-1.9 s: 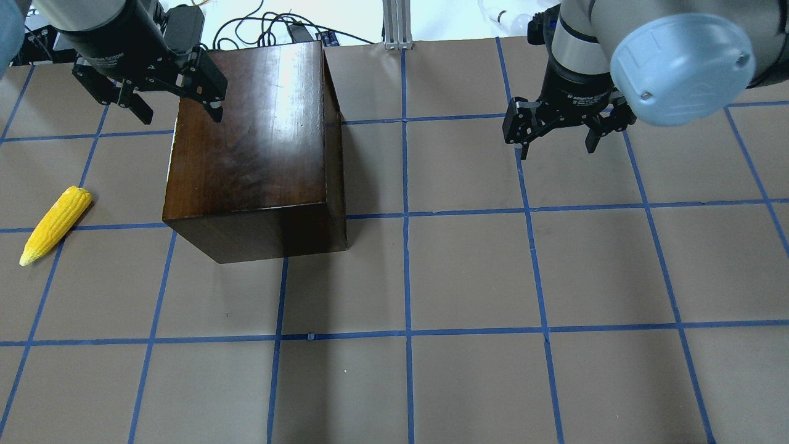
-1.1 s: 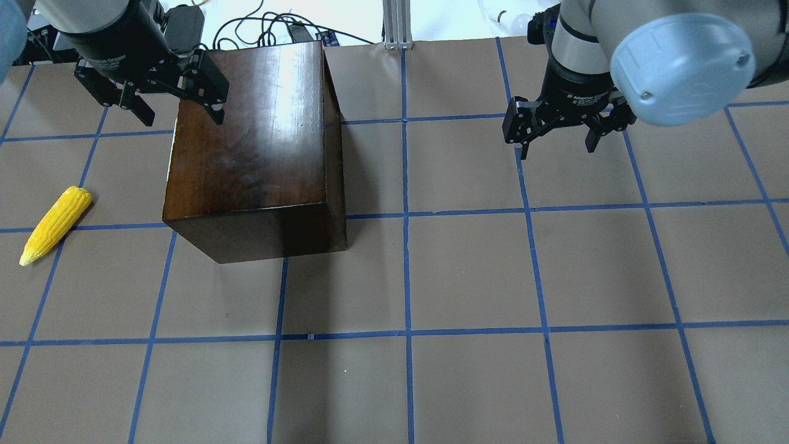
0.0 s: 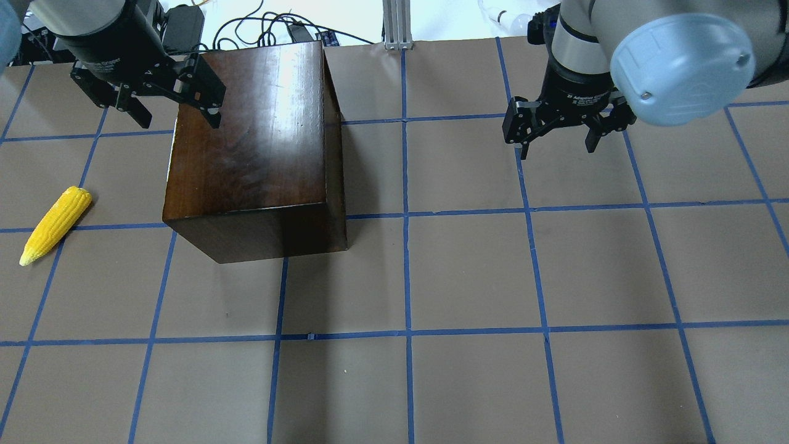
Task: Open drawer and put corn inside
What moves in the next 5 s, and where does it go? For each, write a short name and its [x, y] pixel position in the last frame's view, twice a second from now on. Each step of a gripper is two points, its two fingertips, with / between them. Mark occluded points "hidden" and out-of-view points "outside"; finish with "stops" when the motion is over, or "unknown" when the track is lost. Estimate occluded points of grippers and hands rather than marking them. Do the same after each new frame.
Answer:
robot's left gripper: [152, 123]/[216, 123] [150, 124]/[213, 121] [115, 128]/[175, 122] [75, 149]/[128, 142] [85, 160]/[127, 150] [108, 162]/[144, 150] [124, 165]/[157, 152] [134, 168]/[165, 154] [142, 163]/[172, 149] [146, 165]/[177, 150] [149, 164]/[179, 150]

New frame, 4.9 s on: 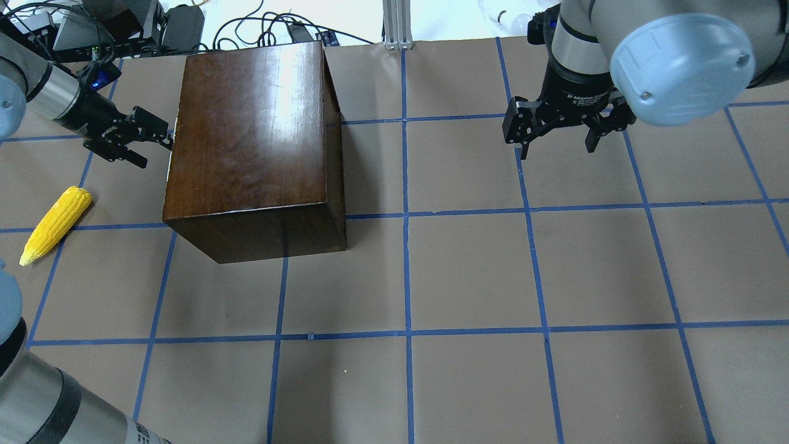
wooden drawer with handle: hidden hidden hidden hidden hidden [232, 152] [224, 153] [214, 154] [204, 155] [193, 156] [182, 157]
robot's left gripper: [148, 164]/[178, 150] [151, 165]/[182, 151] [154, 167]/[184, 152] [157, 168]/[187, 153] [156, 168]/[186, 153] [150, 168]/[182, 155] [141, 170]/[174, 158] [131, 170]/[166, 159] [119, 172]/[153, 160] [109, 175]/[144, 162] [98, 178]/[132, 164]

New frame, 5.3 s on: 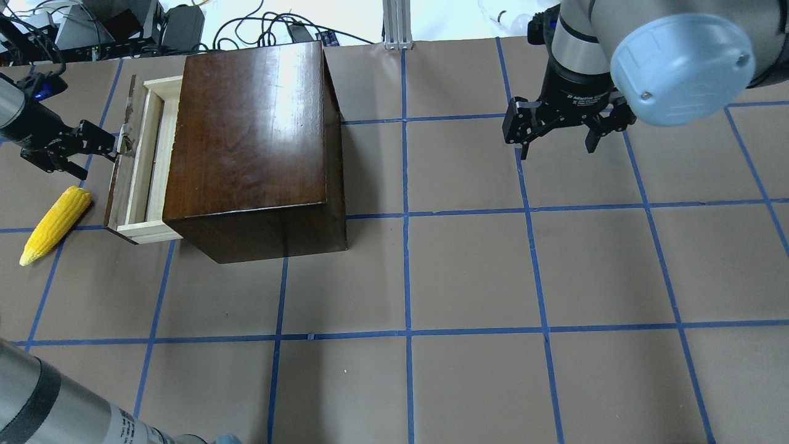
robot's left gripper: [88, 176]/[124, 163] [83, 176]/[118, 164] [78, 177]/[114, 164] [72, 172]/[108, 159] [42, 170]/[82, 165] [14, 174]/[54, 177] [13, 187]/[52, 192] [26, 201]/[62, 208] [37, 207]/[70, 218] [45, 211]/[76, 223] [48, 211]/[77, 222]

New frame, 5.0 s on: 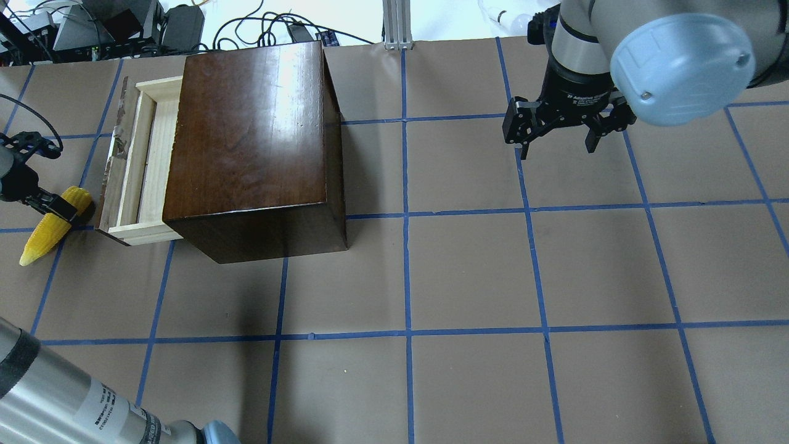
yellow corn cob: [57, 224] [54, 223] [44, 214] [22, 185] [50, 152] [92, 125] [112, 135] [136, 147] [151, 152] [155, 151] [158, 149]
robot's left gripper: [49, 212]/[77, 222] [58, 216]/[72, 221] [47, 205]/[57, 208] [23, 177]/[34, 180] [38, 133]/[51, 132] [103, 117]/[117, 115] [127, 132]/[140, 130] [139, 141]/[151, 139] [127, 138]/[157, 133] [108, 130]/[153, 124] [116, 118]/[166, 111]

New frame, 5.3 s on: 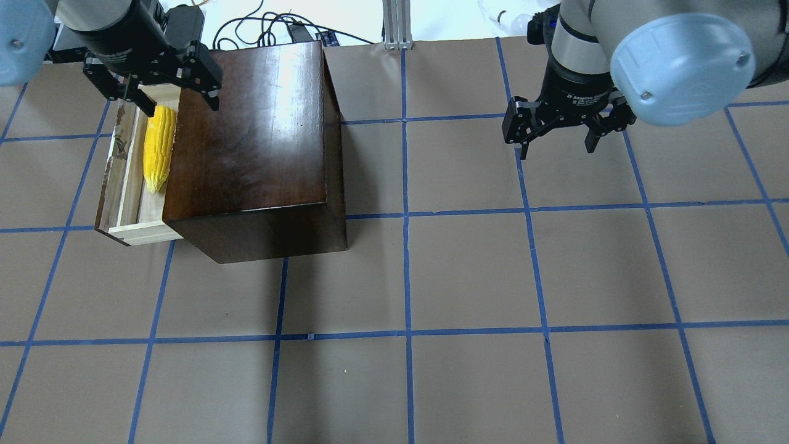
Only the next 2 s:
robot's left gripper: [152, 113]/[209, 106] [187, 118]/[250, 113] [177, 132]/[242, 128] [170, 129]/[236, 127] [167, 128]/[233, 128]

